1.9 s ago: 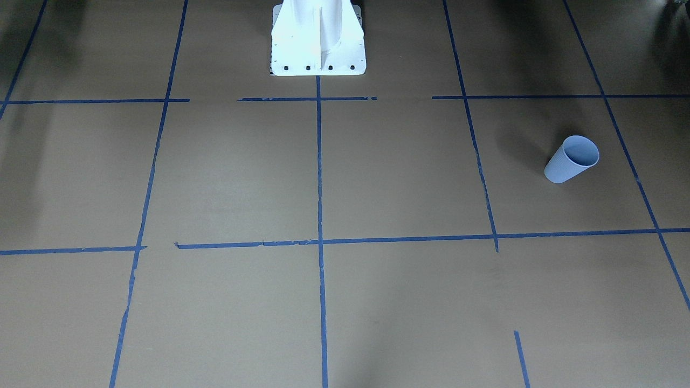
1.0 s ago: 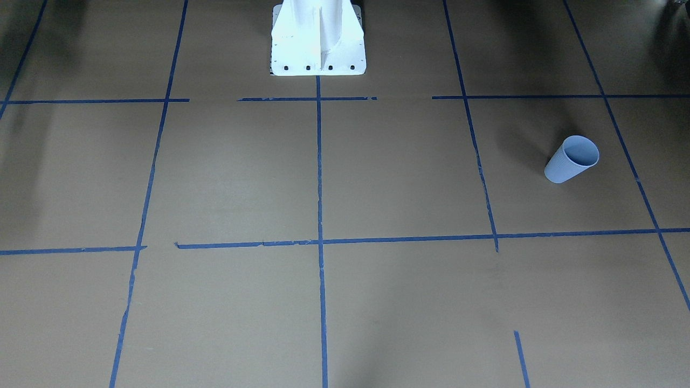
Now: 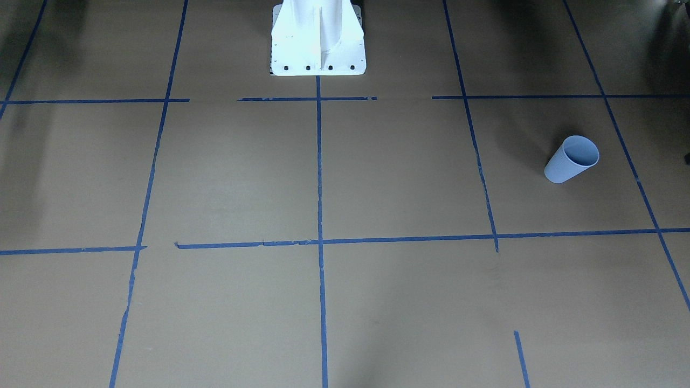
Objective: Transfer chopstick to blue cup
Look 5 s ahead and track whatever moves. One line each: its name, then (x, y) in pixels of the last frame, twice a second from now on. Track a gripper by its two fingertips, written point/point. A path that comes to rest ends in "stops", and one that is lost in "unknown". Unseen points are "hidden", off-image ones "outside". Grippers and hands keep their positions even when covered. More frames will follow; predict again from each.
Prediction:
blue cup: (571, 160) (571, 160) (571, 160) (571, 160) (547, 160) (490, 162) (433, 163) (389, 165) (351, 167) (320, 168) (322, 167)
robot's left gripper: outside/(665, 166) (637, 165)/(601, 160) (612, 155)/(577, 152) (598, 157)/(569, 156) (576, 163)/(574, 163) (555, 175)/(553, 174) (472, 175)/(470, 175) (376, 164)/(375, 164) (338, 168)/(337, 169) (337, 166)/(332, 167) (365, 153)/(334, 155)

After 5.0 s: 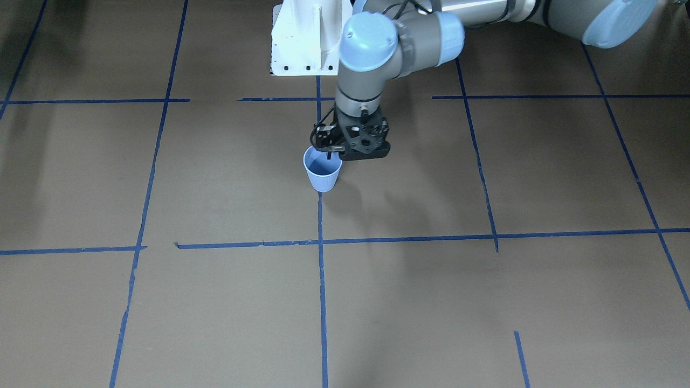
robot's left gripper: (360, 154)/(330, 157) (482, 151)/(439, 145) (578, 164)/(533, 153) (583, 164)/(538, 152) (581, 161)/(535, 149) (581, 160)/(536, 149) (581, 160)/(535, 149) (581, 161)/(536, 150) (582, 159)/(537, 151) (634, 161)/(587, 153) outside/(683, 151)

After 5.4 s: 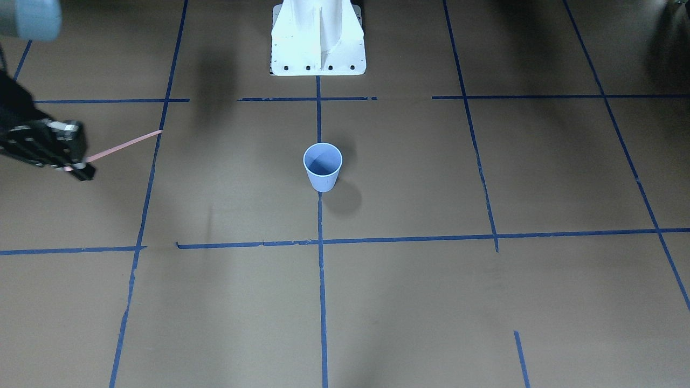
pink chopstick: (114, 150) hidden hidden hidden hidden hidden hidden (323, 167) stops
robot's right gripper: (94, 179)/(89, 180) (208, 163)/(204, 163) (278, 179)/(273, 179) (308, 193)/(304, 193) (312, 191)/(307, 191) (310, 190)/(306, 190) (316, 189)/(303, 188) (326, 187)/(285, 183) (264, 209)/(218, 208) (142, 224)/(93, 231) (17, 189)/outside

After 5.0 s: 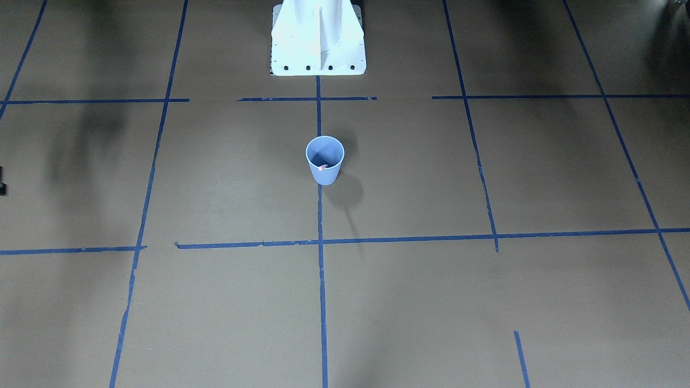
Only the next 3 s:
robot's right gripper: (24, 193)/outside outside outside outside stops

